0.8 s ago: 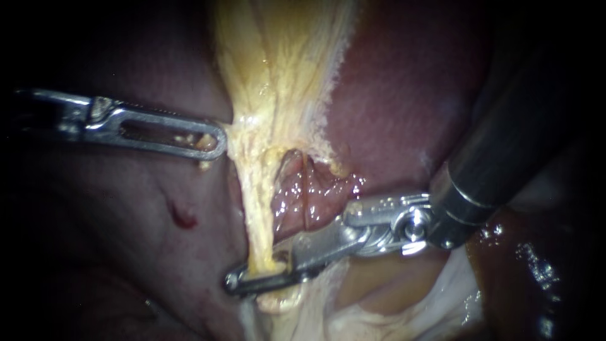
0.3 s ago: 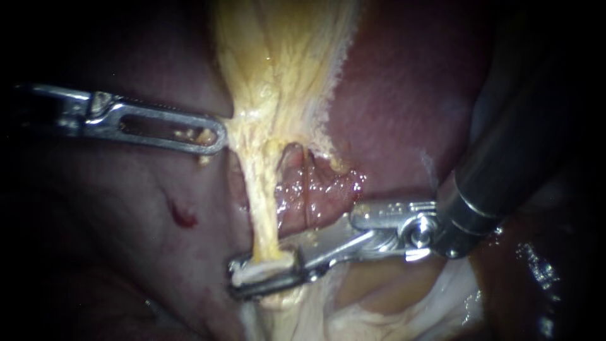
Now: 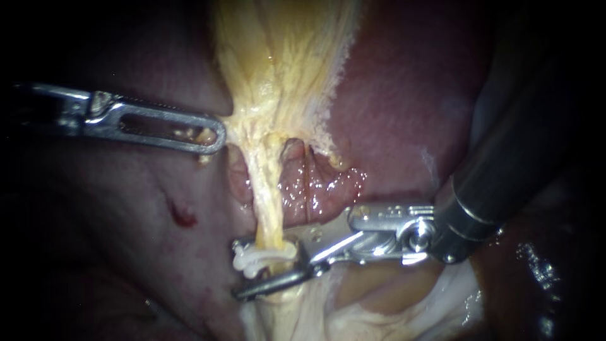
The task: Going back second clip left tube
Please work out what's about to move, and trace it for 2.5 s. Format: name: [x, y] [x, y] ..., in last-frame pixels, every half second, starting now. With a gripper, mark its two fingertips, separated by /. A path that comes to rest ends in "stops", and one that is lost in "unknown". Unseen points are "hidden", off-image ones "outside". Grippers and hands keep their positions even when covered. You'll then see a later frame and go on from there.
white plastic clip: [264, 254] [262, 237] [263, 237] [268, 237] [273, 237] [277, 238]
white plastic clip: [266, 264] [265, 250] [267, 251] [271, 252] [275, 253] [278, 254]
pale yellow tube (cystic duct): [269, 210] [269, 206] [270, 206] [277, 206] [283, 207] [289, 207]
left gripper: [225, 134]/[222, 139] [225, 134]/[222, 139] [224, 134]/[221, 139] [244, 142]/[240, 147] [264, 149]/[260, 154] [280, 155]/[276, 160]
right gripper: [236, 244]/[236, 296] [237, 207]/[241, 263] [287, 195]/[293, 252] [313, 186]/[318, 245] [338, 178]/[343, 238] [359, 170]/[364, 233]

